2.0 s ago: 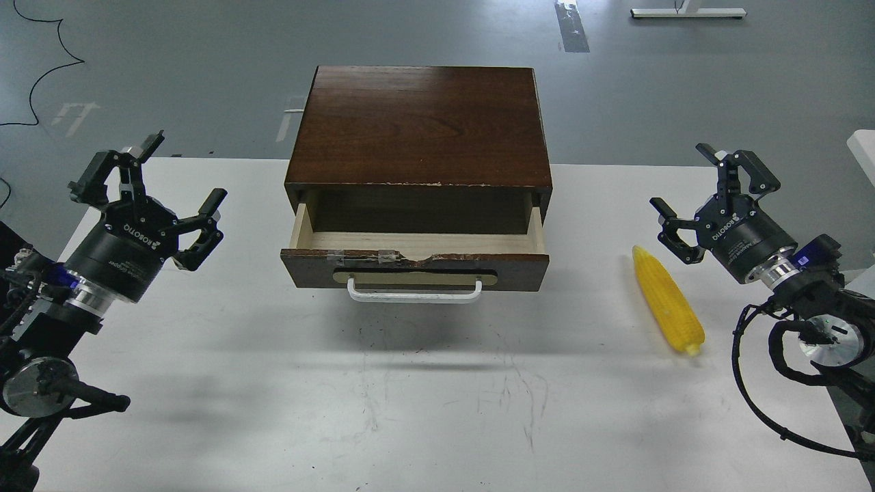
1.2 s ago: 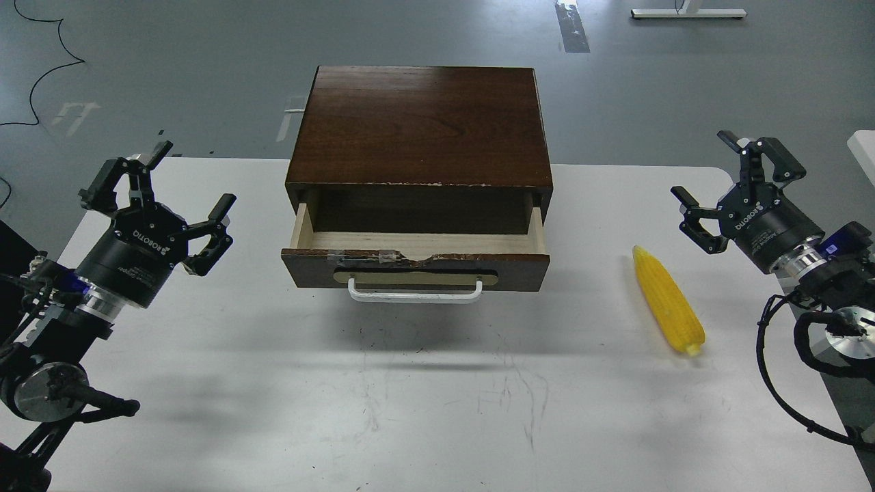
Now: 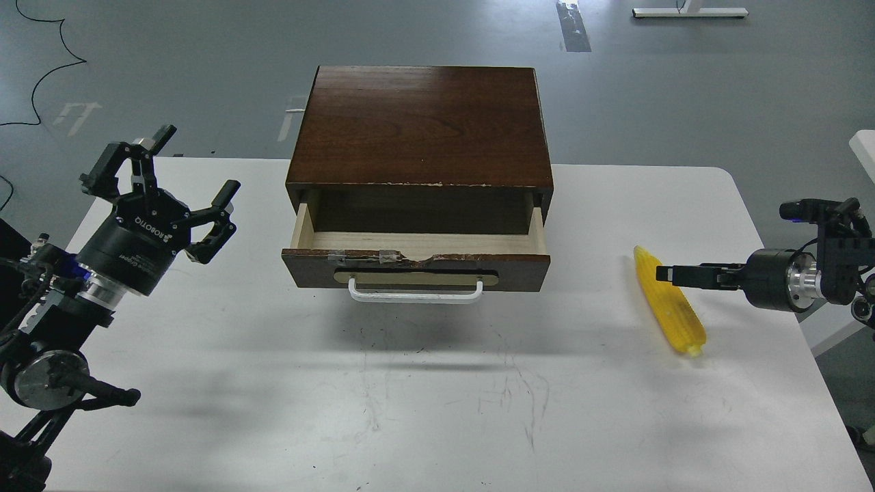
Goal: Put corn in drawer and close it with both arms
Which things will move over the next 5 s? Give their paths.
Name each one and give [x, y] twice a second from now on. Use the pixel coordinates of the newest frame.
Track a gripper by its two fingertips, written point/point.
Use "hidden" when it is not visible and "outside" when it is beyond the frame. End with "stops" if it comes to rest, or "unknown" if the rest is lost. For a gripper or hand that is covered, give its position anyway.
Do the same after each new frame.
yellow corn cob: [669, 301] [669, 301] [668, 295] [632, 134] [516, 95] [431, 170] [397, 207] [408, 236] [411, 244] stops
robot's left gripper: [159, 123]/[223, 173] [158, 122]/[223, 171] [157, 121]/[221, 171] [155, 119]/[220, 170] [156, 113]/[222, 164] [152, 111]/[217, 163] [151, 110]/[216, 163] [150, 111]/[216, 164] [144, 104]/[211, 157] [96, 40]/[179, 95] [335, 56]/[354, 85]
robot's right gripper: [657, 274]/[697, 275] [652, 297]/[686, 297] [665, 309]/[669, 309] [642, 144]/[646, 144] [439, 139]/[443, 135] [410, 205]/[412, 199] [418, 233]/[423, 196] [408, 230]/[423, 171] [411, 62]/[457, 50] [641, 33]/[624, 87] [723, 117]/[680, 165]

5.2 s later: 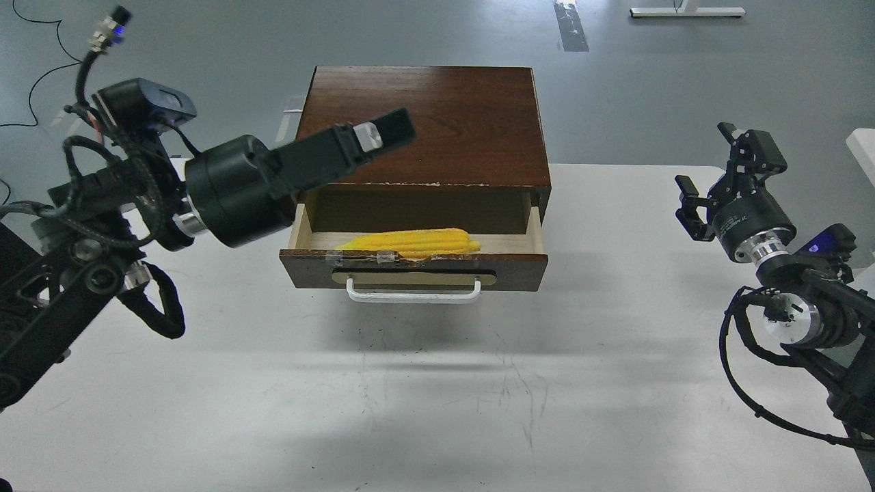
robot's left gripper: [454, 156]/[447, 152] [549, 335]/[549, 335] [458, 317]/[458, 317] [435, 302]/[435, 302] [424, 298]/[424, 298] [417, 285]/[417, 285] [415, 284]/[415, 284] [414, 291]/[414, 291] [410, 294]/[410, 294] [412, 299]/[412, 299] [410, 286]/[410, 286]
robot's right gripper: [724, 131]/[683, 178] [722, 140]/[682, 187] [723, 144]/[683, 191] [722, 145]/[683, 192] [724, 147]/[685, 193] [725, 147]/[685, 193] [726, 149]/[686, 196] [725, 152]/[686, 199] [727, 153]/[687, 199] stops

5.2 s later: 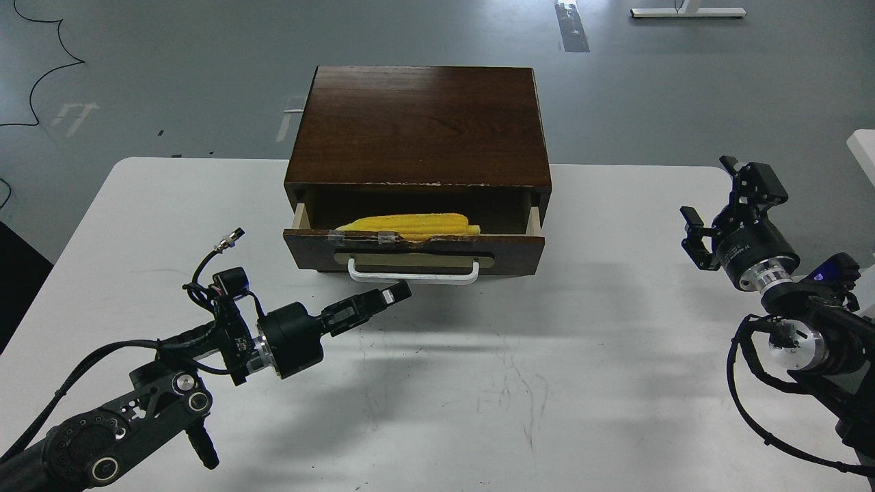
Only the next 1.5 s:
wooden drawer with white handle: [416, 225] [417, 205] [417, 196] [417, 192]
robot's left gripper: [405, 282]/[405, 282] [384, 255]/[384, 255] [376, 242]/[376, 242] [372, 236]/[372, 236]

